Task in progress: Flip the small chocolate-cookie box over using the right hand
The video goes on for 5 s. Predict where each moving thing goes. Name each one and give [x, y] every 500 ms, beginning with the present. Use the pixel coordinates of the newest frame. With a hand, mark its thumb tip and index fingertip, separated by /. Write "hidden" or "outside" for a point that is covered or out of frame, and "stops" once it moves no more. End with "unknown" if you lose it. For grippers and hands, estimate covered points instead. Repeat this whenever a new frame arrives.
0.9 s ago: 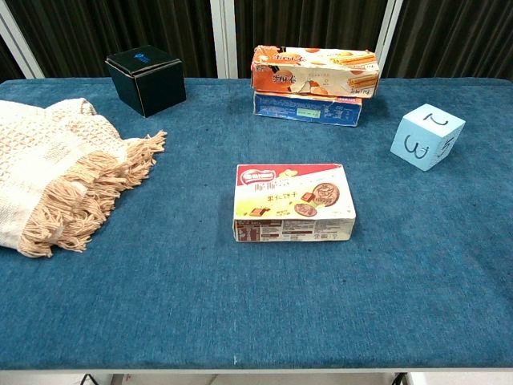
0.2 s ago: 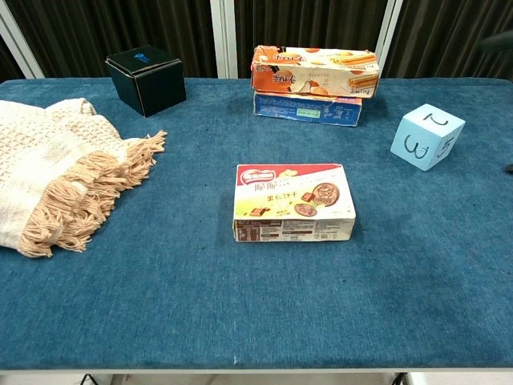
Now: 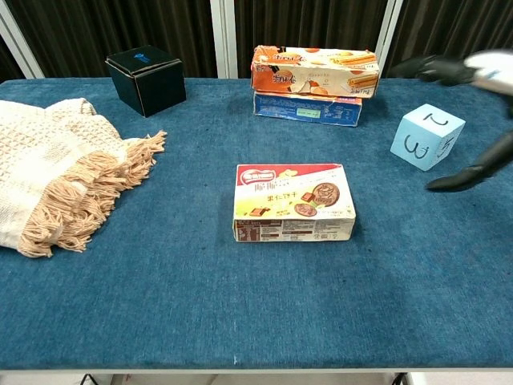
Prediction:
small chocolate-cookie box: [293, 203] [293, 203] [293, 203] [289, 176] [302, 138] [307, 140] [325, 152] [335, 152] [335, 152] [334, 151] [319, 134]
black and silver robot hand: [426, 187]/[390, 71] [277, 234]/[249, 141] [254, 241]/[233, 158] [241, 197]/[238, 134] [270, 137]/[269, 76] [285, 133]/[286, 65] [324, 150]/[322, 62] [374, 139]/[352, 32] [376, 146]/[337, 49] [345, 155]/[314, 90] [316, 132]/[299, 87]

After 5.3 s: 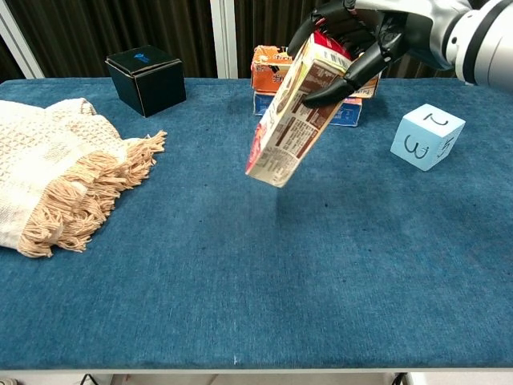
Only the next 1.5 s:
small chocolate-cookie box: [297, 109] [289, 137] [294, 178] [301, 185]
black and silver robot hand: [303, 101]/[289, 53] [305, 136]/[299, 79] [313, 187]/[311, 102] [398, 189]/[379, 93]

